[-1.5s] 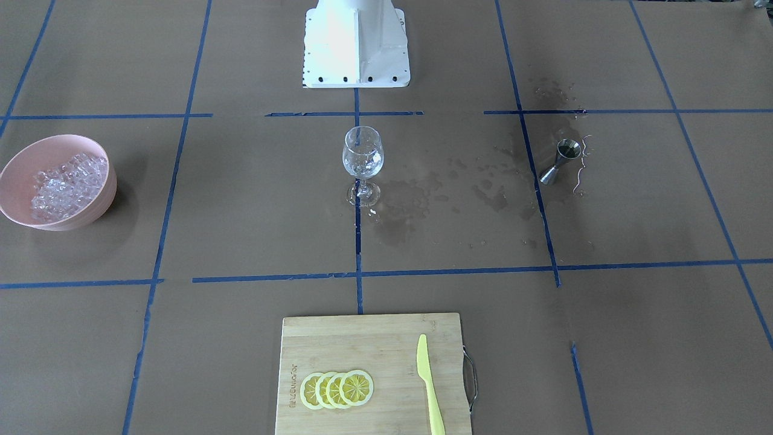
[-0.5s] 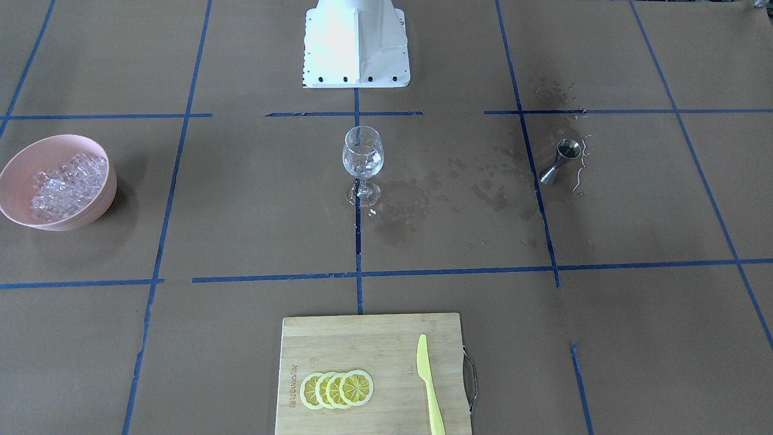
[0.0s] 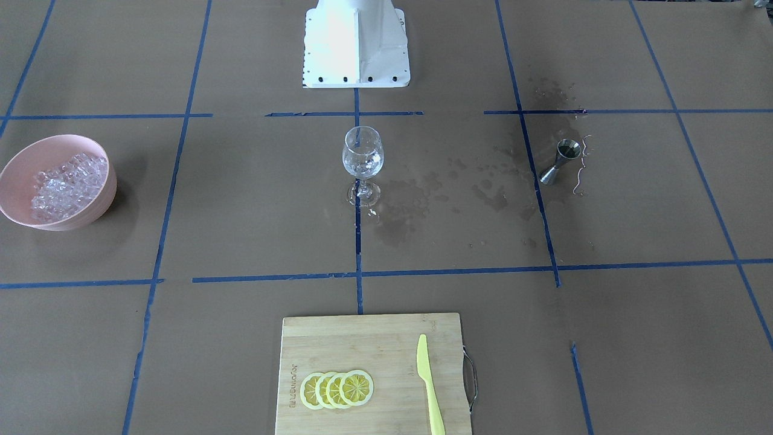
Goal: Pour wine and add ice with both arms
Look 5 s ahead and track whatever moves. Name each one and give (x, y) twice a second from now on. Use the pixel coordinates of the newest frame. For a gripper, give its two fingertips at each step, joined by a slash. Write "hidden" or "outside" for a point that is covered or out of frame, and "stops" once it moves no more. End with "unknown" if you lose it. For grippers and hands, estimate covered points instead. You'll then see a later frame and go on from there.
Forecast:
robot's left gripper: outside outside outside outside/(755, 140) (692, 182)/(642, 164) (642, 166)/(595, 154) (609, 151)/(565, 142) (585, 160)/(544, 152) (580, 166)/(540, 159) (580, 169)/(541, 163) (577, 173)/(541, 167)

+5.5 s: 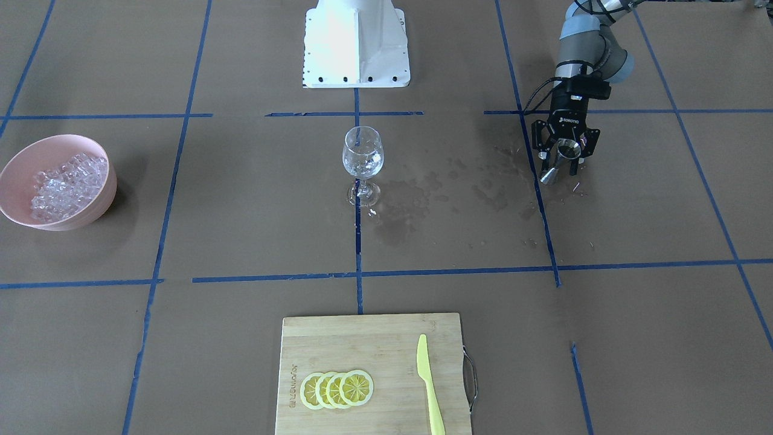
steel jigger: (560, 161) (560, 161) (561, 160) (562, 158) (563, 148) (562, 136) (523, 108) (480, 111) (448, 113) (418, 116) (398, 117)
robot's left gripper: (573, 174)/(546, 171) (572, 175)/(546, 171) (568, 174)/(546, 171) (562, 172)/(553, 170) (567, 168)/(558, 166) (563, 151)/(552, 149) (519, 124)/(509, 120) (474, 127)/(467, 121) (446, 137)/(440, 130) (407, 137)/(401, 129) (402, 139)/(395, 132)

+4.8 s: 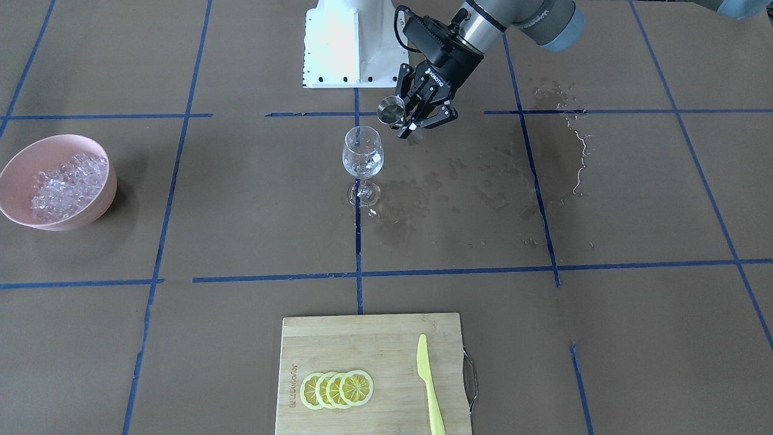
steel jigger: (400, 117) (395, 116) (391, 115) (388, 114) (387, 112) stops
robot's left gripper: (402, 138)/(395, 131) (400, 141)/(394, 134) (399, 136)/(392, 130) (396, 130)/(390, 124) (398, 129)/(391, 123) (395, 124)/(389, 118) stops

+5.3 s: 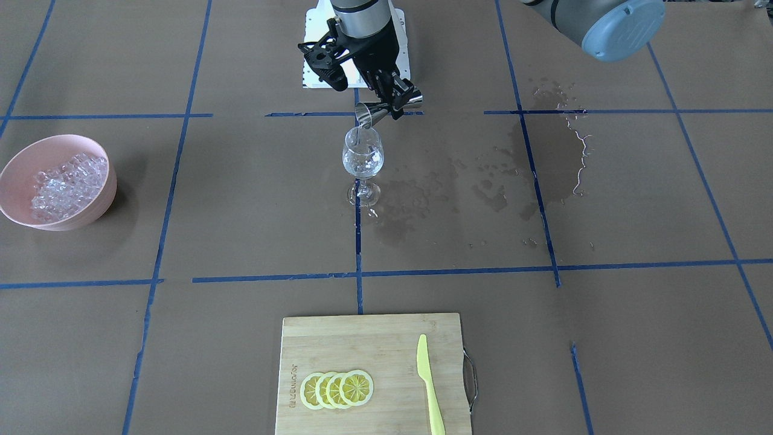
steel jigger: (386, 108) (387, 106) (388, 105) (398, 110) (416, 120) (435, 131) (478, 136) (521, 141) (553, 148) (576, 158) (577, 158)
robot's left gripper: (400, 118)/(394, 113) (404, 118)/(398, 113) (403, 117)/(397, 111) (403, 115)/(397, 110) (417, 127)/(411, 122) (445, 143)/(437, 138) (467, 145)/(458, 140) (510, 154)/(500, 149) (577, 176)/(566, 172) (587, 178)/(577, 176) (575, 172)/(565, 170)

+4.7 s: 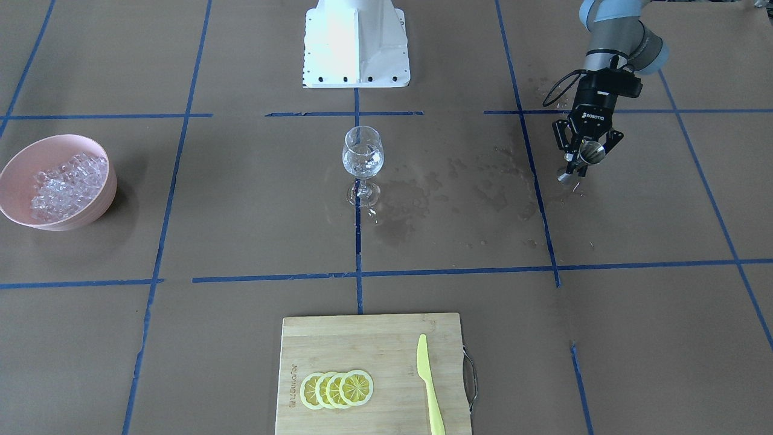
steel jigger: (583, 161) (573, 156) (563, 156) (556, 156) stops
robot's left gripper: (582, 176)/(572, 174) (572, 171)/(563, 169) (560, 170)/(551, 169) (555, 171)/(546, 169) (556, 171)/(545, 168) (565, 170)/(537, 164) (577, 165)/(538, 158) (585, 161)/(546, 154) (587, 156)/(547, 146) (584, 144)/(542, 130) (610, 161)/(562, 147)

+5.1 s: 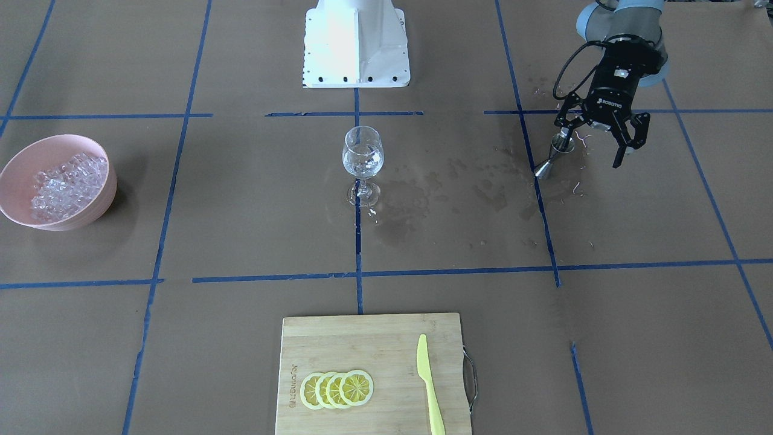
robot's left gripper: (615, 166)/(566, 152) (691, 204)/(636, 188) outside/(751, 182) outside outside outside stops
robot's right gripper: outside outside outside outside outside outside (18, 176)/outside (62, 180)/(19, 188) (71, 181)/(42, 185) stops

